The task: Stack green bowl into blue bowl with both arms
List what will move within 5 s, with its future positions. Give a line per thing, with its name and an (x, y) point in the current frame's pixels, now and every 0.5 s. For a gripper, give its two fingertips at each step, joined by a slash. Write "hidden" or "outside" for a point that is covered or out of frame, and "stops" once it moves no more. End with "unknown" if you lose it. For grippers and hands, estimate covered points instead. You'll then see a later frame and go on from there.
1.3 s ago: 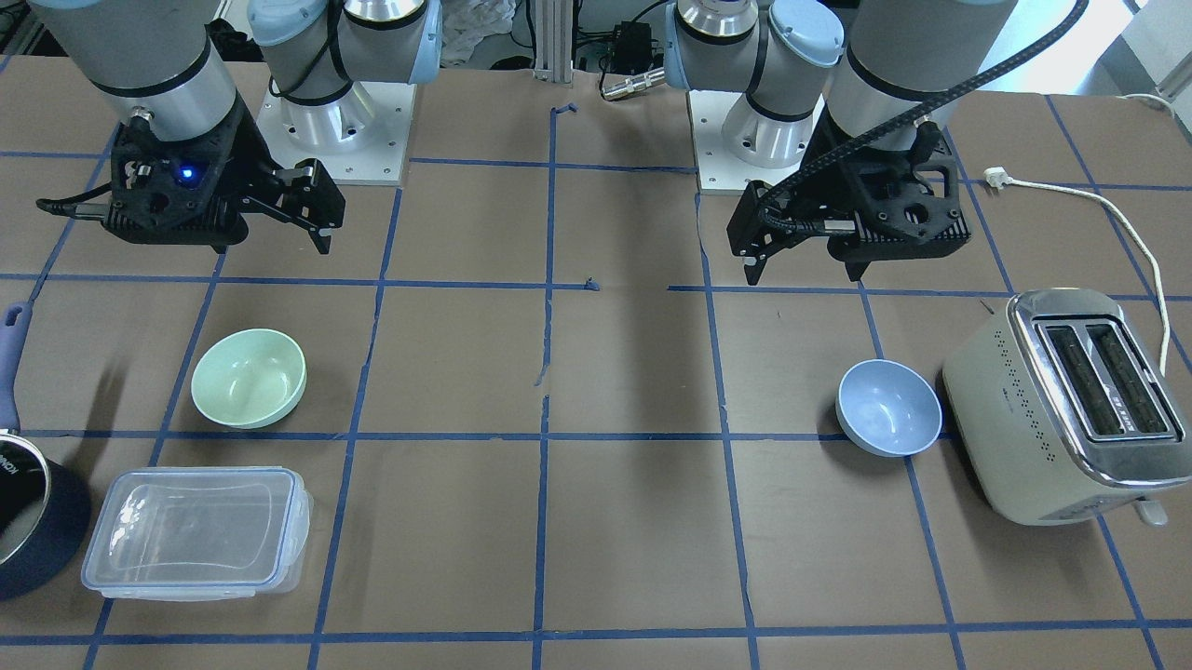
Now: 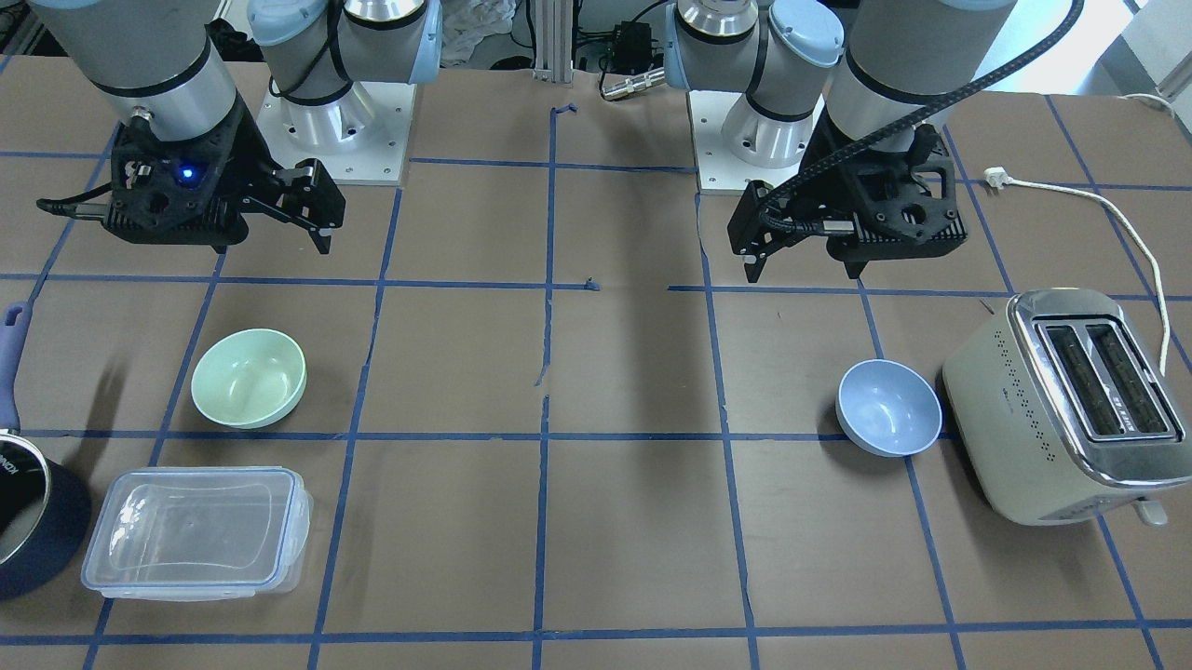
green bowl: (248, 378) (248, 378) (248, 378) (248, 378) (248, 378) (248, 378) (248, 378) (248, 378) (248, 378) (237, 382) (206, 396)
blue bowl: (888, 408) (888, 408) (888, 408) (888, 408) (888, 408) (888, 408) (888, 409) (887, 414) (886, 419) (848, 423) (742, 423)
robot's left gripper: (850, 264)/(758, 272) (849, 264)/(758, 271) (849, 264)/(758, 272) (848, 279)/(758, 287) (848, 338)/(769, 342) (867, 387)/(796, 387) (867, 403)/(798, 401) (847, 405)/(815, 403) (840, 404)/(837, 404) (811, 414)/(808, 414) (694, 414)/(691, 414)
robot's right gripper: (325, 248)/(232, 248) (325, 248)/(231, 248) (323, 248)/(229, 247) (315, 250)/(221, 249) (279, 294)/(188, 294) (280, 357)/(198, 356) (300, 384)/(224, 386) (311, 401)/(239, 403) (315, 405)/(245, 407) (305, 409)/(264, 411) (273, 417)/(269, 417)

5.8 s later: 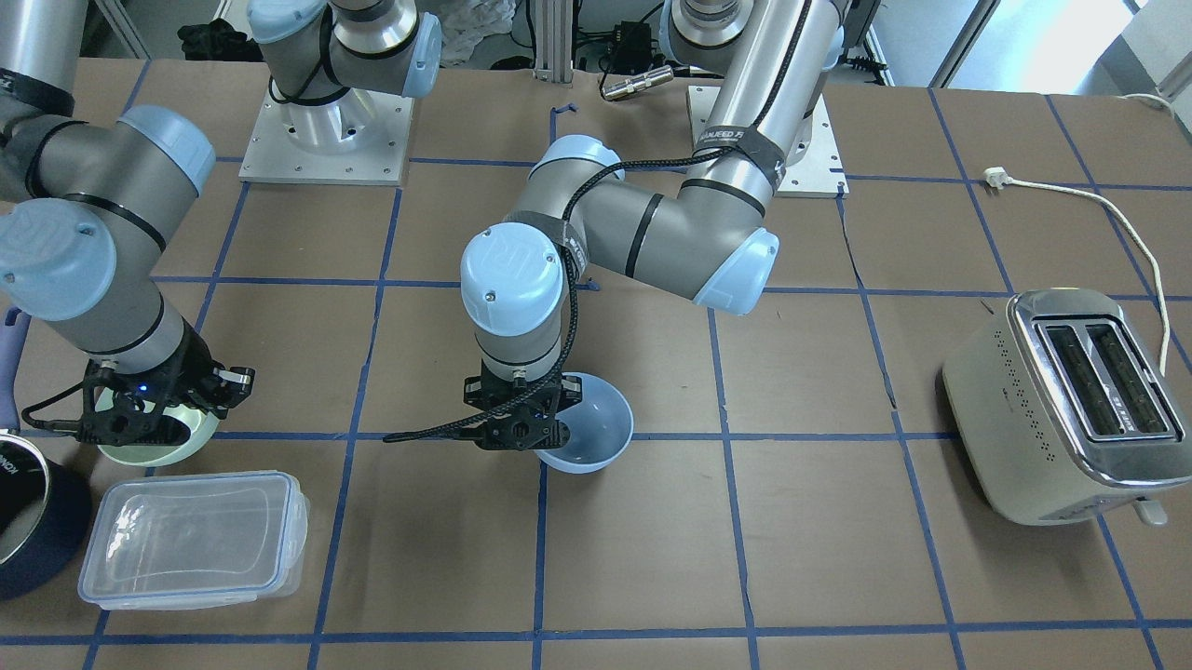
green bowl: (158, 417) (155, 416) (152, 414) (151, 413) (172, 412) (226, 412) (333, 414) (437, 415) (503, 415) (524, 419) (542, 423)
blue bowl: (579, 423) (570, 424) (561, 426) stops
robot's left gripper: (534, 414)/(530, 414) (512, 413)/(509, 413) (519, 412)/(497, 411) (592, 412)/(517, 403) (745, 382)/(654, 366) (806, 308)/(708, 300) (807, 273)/(715, 270) stops
robot's right gripper: (226, 412)/(222, 412) (218, 412)/(214, 412) (218, 412)/(214, 412) (215, 408)/(211, 408) (219, 397)/(214, 397) (298, 402)/(294, 402) (415, 403)/(410, 403) (503, 418)/(499, 418) (566, 420)/(562, 420) (586, 422)/(582, 422) (597, 425)/(590, 424)

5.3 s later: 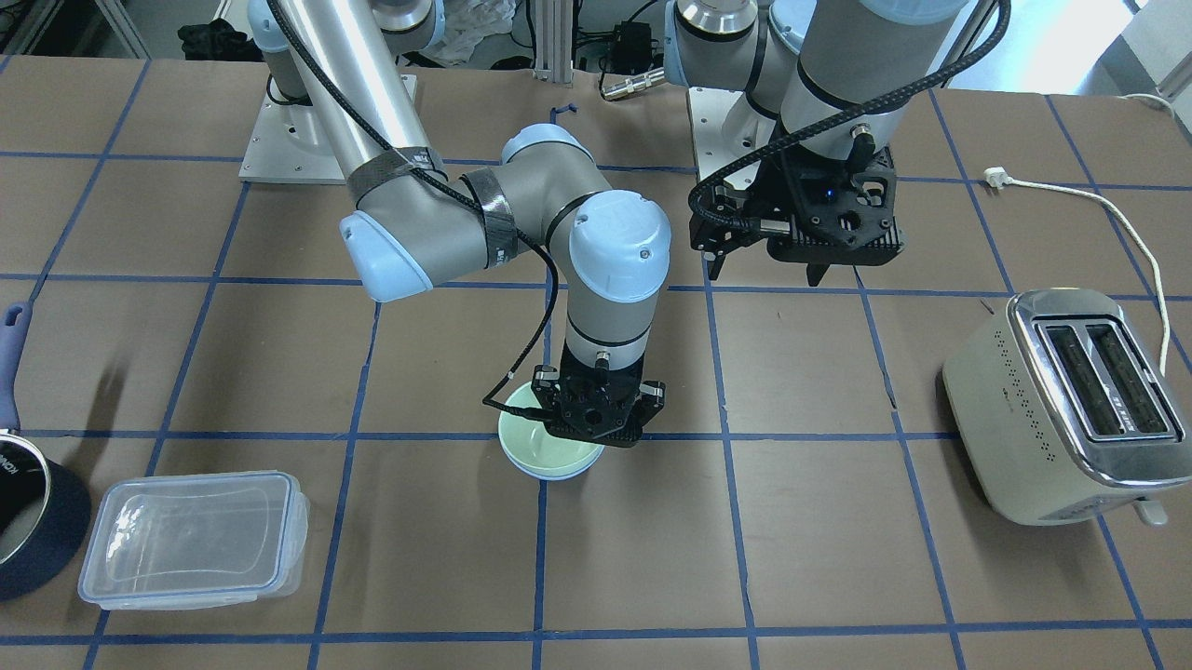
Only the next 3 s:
robot's right gripper: (607, 429)/(576, 424) (578, 451)/(501, 437) (475, 445)/(390, 429) (372, 365)/(280, 353) (329, 296)/(236, 291) (325, 274)/(232, 270) (321, 258)/(227, 253)

